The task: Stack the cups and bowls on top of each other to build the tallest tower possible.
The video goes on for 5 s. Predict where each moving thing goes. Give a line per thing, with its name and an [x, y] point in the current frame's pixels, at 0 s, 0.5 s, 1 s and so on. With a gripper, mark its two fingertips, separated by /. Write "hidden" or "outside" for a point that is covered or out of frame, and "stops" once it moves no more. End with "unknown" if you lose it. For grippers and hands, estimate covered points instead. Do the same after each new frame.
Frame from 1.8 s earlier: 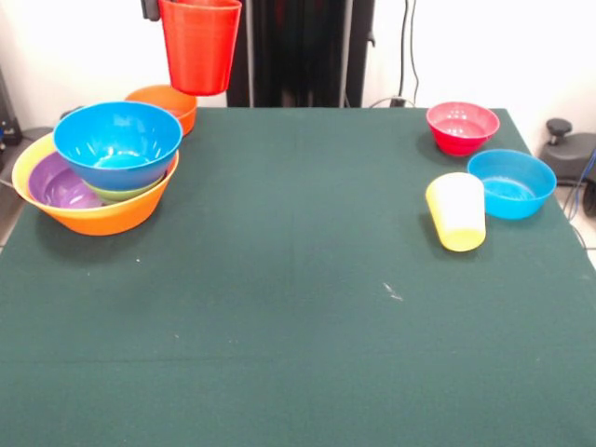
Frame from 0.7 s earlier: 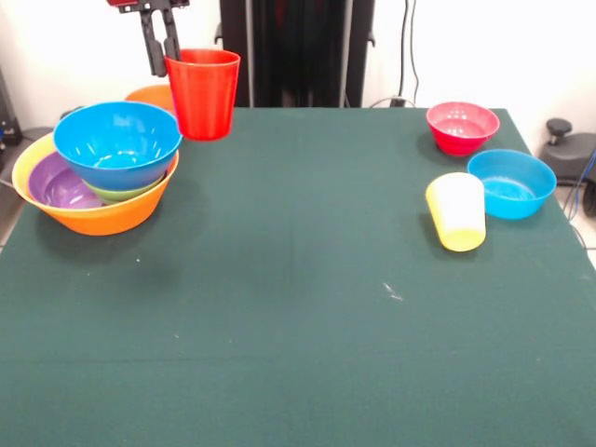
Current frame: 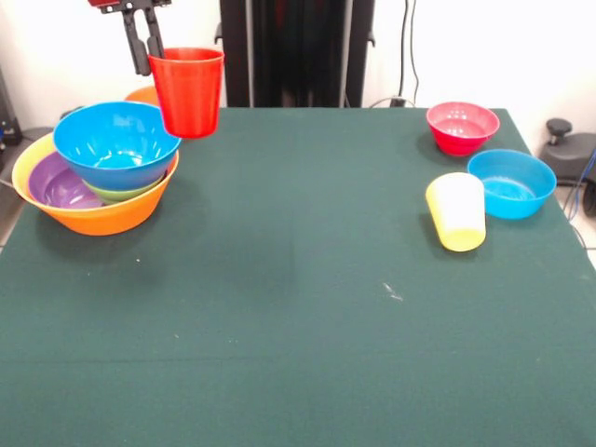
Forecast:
red cup: [188, 91] [178, 83] [177, 83] [168, 87] [150, 93] [145, 97] [137, 88] [139, 75] [151, 72] [165, 80] [160, 90]
gripper: [160, 74]/[160, 74] [149, 64]/[149, 64] [148, 64]/[148, 64] [139, 68]/[139, 68] [117, 75]/[117, 75] [118, 82]/[118, 82] [106, 71]/[106, 71] [111, 57]/[111, 57] [129, 55]/[129, 55] [144, 62]/[144, 62] [134, 74]/[134, 74]

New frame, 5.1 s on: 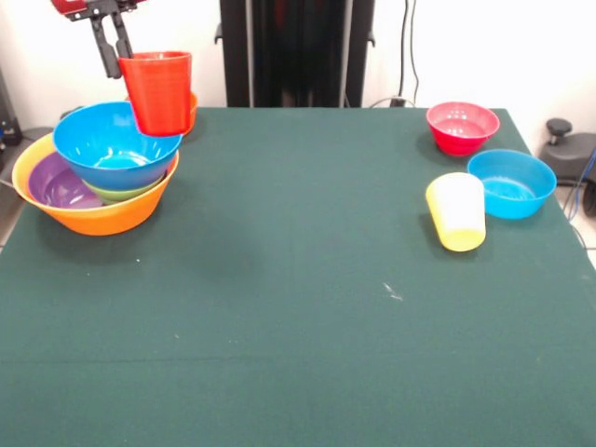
red cup: [158, 92] [139, 92] [93, 80] [58, 71] [77, 73] [120, 73] [150, 77] [132, 75] [156, 90] [190, 106] [188, 109]
gripper: [133, 75]/[133, 75] [115, 75]/[115, 75] [79, 66]/[79, 66] [31, 53]/[31, 53] [53, 56]/[53, 56] [94, 53]/[94, 53] [132, 56]/[132, 56] [116, 55]/[116, 55] [126, 64]/[126, 64] [169, 92]/[169, 92] [181, 99]/[181, 99]

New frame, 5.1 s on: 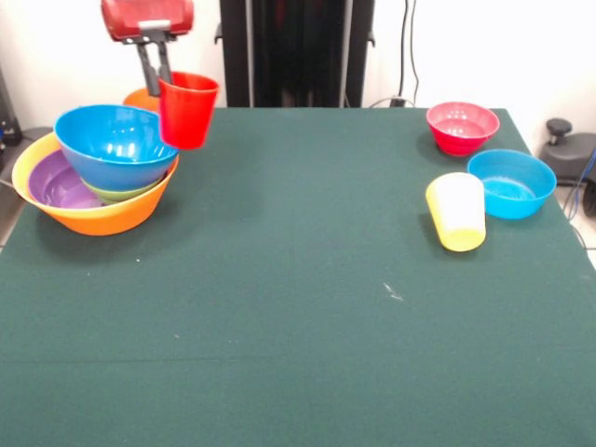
red cup: [186, 109] [131, 74] [130, 65] [149, 84] [165, 104] [175, 115] [166, 114] [152, 112] [142, 114] [140, 119] [141, 122]
gripper: [169, 95]/[169, 95] [109, 59]/[109, 59] [102, 44]/[102, 44] [130, 73]/[130, 73] [146, 96]/[146, 96] [154, 105]/[154, 105] [149, 106]/[149, 106] [130, 106]/[130, 106] [118, 109]/[118, 109] [117, 112]/[117, 112] [121, 115]/[121, 115]

